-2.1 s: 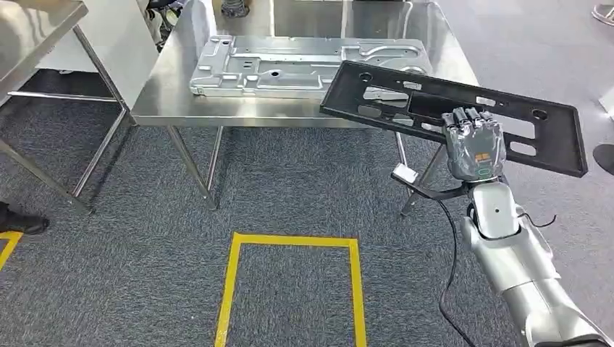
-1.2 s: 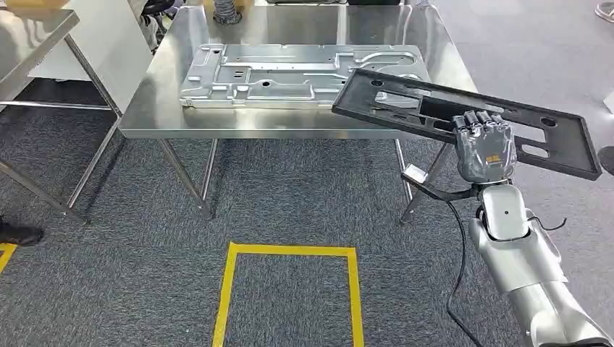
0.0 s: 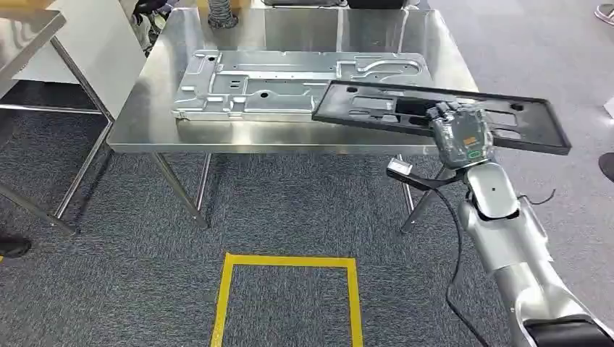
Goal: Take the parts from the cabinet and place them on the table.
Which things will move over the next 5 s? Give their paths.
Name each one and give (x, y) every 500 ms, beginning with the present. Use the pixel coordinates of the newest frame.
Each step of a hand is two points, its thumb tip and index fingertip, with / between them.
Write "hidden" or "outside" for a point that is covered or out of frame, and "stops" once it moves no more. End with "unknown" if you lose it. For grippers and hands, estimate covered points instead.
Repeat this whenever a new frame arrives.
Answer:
black plastic license plate holder: (439, 113) (368, 104) (344, 109) (344, 118) (343, 125) (345, 126) (346, 123) (344, 123) (345, 124) (351, 128) (357, 137)
right five-fingered robot hand: (436, 126)/(431, 111) (372, 115)/(366, 102) (349, 120)/(343, 106) (349, 127)/(343, 113) (348, 133)/(342, 120) (349, 134)/(343, 122) (350, 132)/(344, 120) (348, 132)/(343, 119) (348, 134)/(343, 121) (354, 137)/(348, 125) (360, 145)/(354, 132)

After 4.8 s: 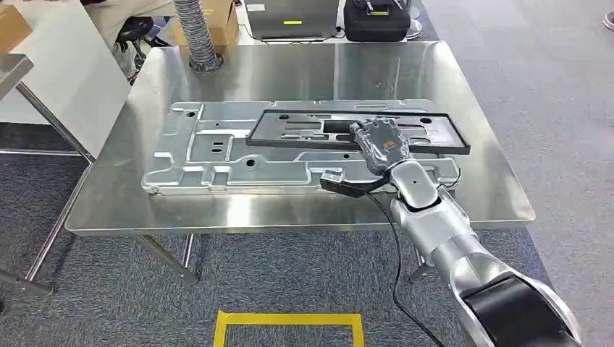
black plastic license plate holder: (357, 130) (360, 146) (371, 159) (373, 161) (374, 165) (379, 169) (377, 172) (380, 172) stops
right five-fingered robot hand: (360, 139)/(353, 127) (363, 154)/(358, 141) (375, 168)/(371, 155) (376, 171)/(372, 159) (373, 174)/(370, 157) (363, 174)/(369, 139) (351, 166)/(369, 118) (343, 149)/(365, 88) (358, 147)/(391, 76) (382, 154)/(436, 77) (417, 165)/(494, 86)

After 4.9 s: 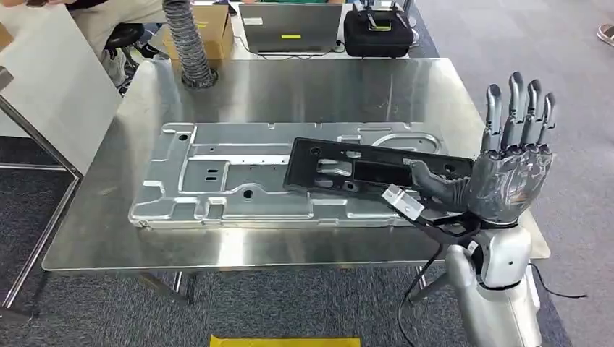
black plastic license plate holder: (385, 173) (381, 173) (387, 171) (388, 168) (382, 158) (369, 141) (367, 128) (365, 114) (369, 113) stops
right five-fingered robot hand: (415, 164)/(493, 85) (421, 168)/(500, 90) (459, 203)/(563, 132) (479, 221)/(595, 172) (495, 234)/(613, 202) (498, 235)/(611, 205) (491, 234)/(605, 192) (485, 233)/(599, 178) outside outside outside

